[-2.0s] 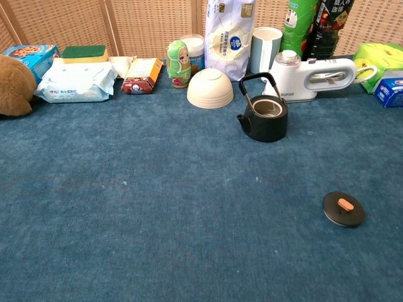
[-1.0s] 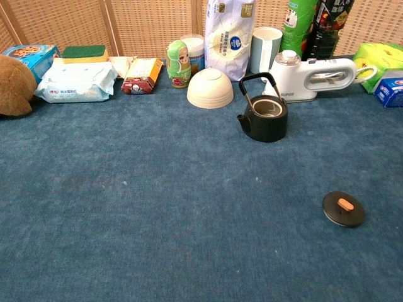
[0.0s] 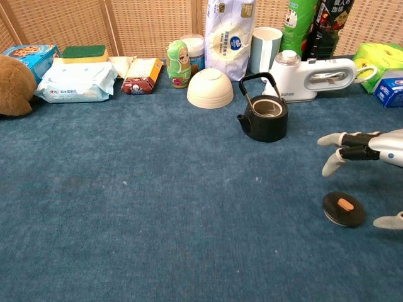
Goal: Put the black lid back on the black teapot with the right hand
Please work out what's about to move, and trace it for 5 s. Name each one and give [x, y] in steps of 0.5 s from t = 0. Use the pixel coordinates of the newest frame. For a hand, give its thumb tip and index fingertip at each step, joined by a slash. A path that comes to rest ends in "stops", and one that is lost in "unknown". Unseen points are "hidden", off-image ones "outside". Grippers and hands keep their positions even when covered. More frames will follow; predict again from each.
black lid with orange knob: [344, 209] [344, 209] [344, 209] [344, 209] [344, 209] [344, 209] [344, 211] [341, 204] [325, 165] [300, 130] [288, 100]
right robot hand: [375, 223]/[324, 174] [369, 225]/[319, 179] [374, 224]/[325, 178] [372, 227]/[324, 183] [368, 228]/[322, 185] [364, 230]/[324, 191] [360, 229]/[326, 196] [356, 223]/[324, 189] [338, 184]/[309, 151] [311, 145]/[288, 117] [294, 112]/[279, 89]

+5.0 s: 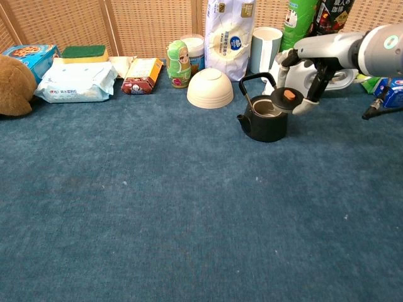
black lid with orange knob: [288, 100] [282, 96] [278, 98] [278, 98] [271, 103] [269, 105] stops
right robot hand: [294, 112]/[279, 89] [287, 107]/[277, 86] [283, 110]/[274, 88] [281, 109]/[275, 87] [281, 109]/[271, 86] [280, 105]/[267, 64] [292, 92]/[272, 39] [303, 85]/[284, 25] [286, 93]/[272, 34] [281, 98]/[270, 43] [281, 103]/[270, 49]

